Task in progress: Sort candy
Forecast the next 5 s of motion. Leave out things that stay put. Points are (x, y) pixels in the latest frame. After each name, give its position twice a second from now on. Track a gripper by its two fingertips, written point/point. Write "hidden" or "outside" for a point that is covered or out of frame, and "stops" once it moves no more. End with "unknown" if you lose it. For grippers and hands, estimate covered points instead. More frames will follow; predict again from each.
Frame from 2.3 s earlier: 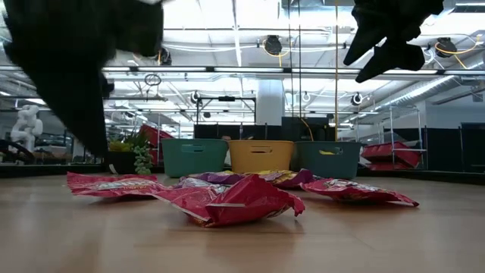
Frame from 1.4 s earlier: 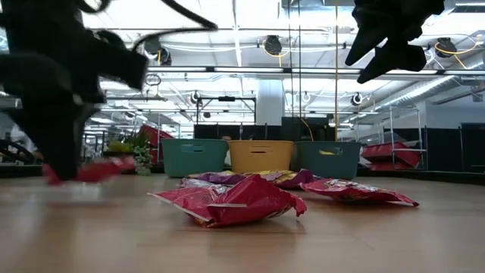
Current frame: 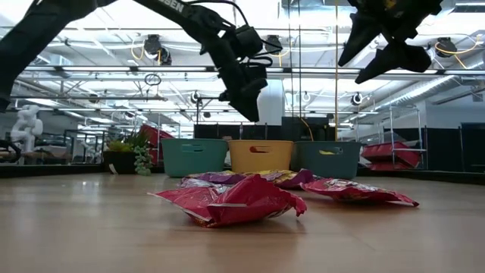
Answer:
red candy packet: (232, 202) (232, 202) (232, 202) (232, 202) (232, 202) (232, 202) (232, 202) (239, 199) (250, 159) (249, 71) (249, 72)
robot's left gripper: (253, 120)/(257, 120) (252, 120)/(257, 121) (252, 120)/(256, 121) (250, 117)/(254, 117) (241, 92)/(246, 89) (218, 75)/(223, 68) (219, 72)/(219, 60) (276, 96)/(270, 71) (245, 253)/outside (259, 74)/(259, 72) (261, 79)/(263, 78)
robot's right gripper: (339, 67)/(355, 83) (339, 67)/(356, 83) (339, 67)/(355, 82) (340, 68)/(355, 82) (340, 68)/(354, 82) (341, 78)/(352, 93) (352, 89)/(359, 103) (352, 86)/(361, 101) (348, 83)/(359, 100) (349, 82)/(360, 99) (332, 65)/(342, 86)

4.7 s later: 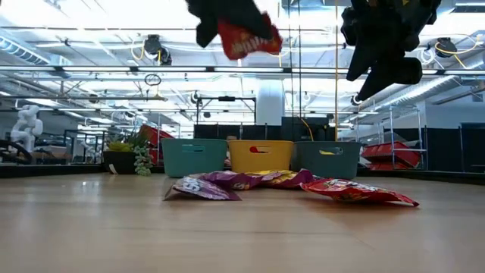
red candy packet: (249, 36) (244, 83) (251, 129) (258, 152) (258, 152) (258, 152) (258, 152) hidden hidden hidden hidden
red candy packet: (356, 191) (356, 191) (356, 191) (356, 191) (356, 191) (348, 193) (339, 196) (319, 186) (294, 168) (268, 150) (258, 146)
robot's left gripper: (268, 42)/(269, 39) (255, 89)/(256, 88) (249, 106)/(254, 103) (249, 99)/(254, 97) (235, 91)/(239, 87) (178, 34)/(175, 24) (127, 24)/(119, 10) (111, 49)/(100, 35) (107, 48)/(93, 34) stops
robot's right gripper: (349, 81)/(360, 99) (329, 61)/(339, 83) (321, 64)/(336, 85) (320, 64)/(335, 85) (322, 65)/(334, 84) (342, 82)/(344, 101) (357, 176)/(336, 177) (345, 224)/(344, 224) (282, 66)/(283, 67) (264, 93)/(269, 95) (254, 101)/(271, 106)

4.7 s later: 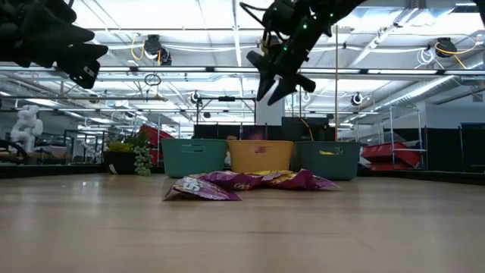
yellow candy packet: (262, 175) (262, 175) (262, 175) (262, 175) (263, 173) (267, 145) (283, 116) (306, 96) (328, 141) (332, 153) (332, 153)
purple candy packet: (305, 180) (305, 180) (305, 180) (305, 180) (305, 180) (293, 179) (286, 179) stops
yellow and magenta candy packet: (292, 180) (292, 180) (292, 180) (292, 180) (292, 180) (299, 181) (304, 181) stops
robot's right gripper: (257, 101)/(267, 104) (254, 101)/(271, 107) (259, 106)/(279, 115) (251, 118)/(278, 127) (258, 190)/(284, 188) (270, 149)/(274, 149) (281, 103)/(282, 103) (308, 91)/(309, 91) (317, 103)/(328, 104) (319, 105)/(337, 105) (319, 105)/(337, 105)

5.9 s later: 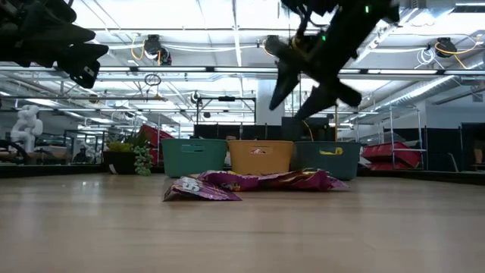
purple candy packet: (286, 179) (285, 178) (284, 146) (259, 80) (203, 44) hidden hidden hidden hidden hidden hidden
robot's right gripper: (273, 111)/(295, 122) (271, 176)/(294, 179) (285, 182)/(286, 182) (270, 55)/(270, 55) (200, 43)/(201, 44) (195, 111)/(206, 114) (191, 110)/(206, 114) (199, 97)/(213, 102) (229, 82)/(244, 83) (206, 84)/(230, 95) (200, 142)/(226, 152)

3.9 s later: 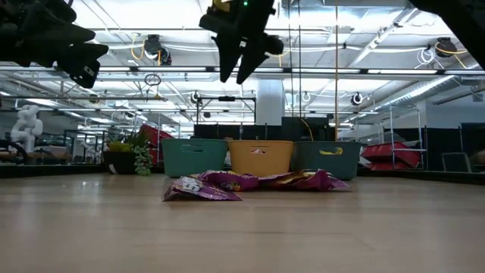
purple candy packet: (229, 180) (229, 180) (229, 180) (229, 180) (250, 106) (268, 47) hidden hidden hidden hidden hidden
purple candy packet with white lettering: (200, 190) (201, 190) (201, 190) (202, 190) (214, 191) (224, 192) stops
robot's right gripper: (225, 83)/(240, 84) (227, 87)/(248, 93) (194, 132)/(221, 145) (208, 188)/(232, 192) (235, 160)/(237, 160) (282, 39)/(282, 39) (289, 65)/(289, 65) (226, 113)/(226, 113) (197, 126)/(205, 130) (217, 121)/(227, 126) (228, 75)/(239, 83)

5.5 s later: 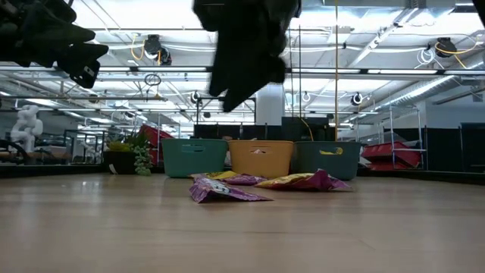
purple candy packet with white lettering: (224, 192) (203, 191) (192, 174) (191, 120) (187, 81) hidden hidden hidden hidden hidden hidden
robot's right gripper: (215, 95)/(227, 108) (199, 218)/(217, 213) (197, 225)/(200, 225) (183, 89)/(183, 89) (186, 74)/(186, 74) (197, 87)/(202, 89) (193, 85)/(207, 91) (224, 70)/(237, 77) (279, 66)/(296, 76) (288, 141)/(309, 148) (269, 198)/(287, 202)

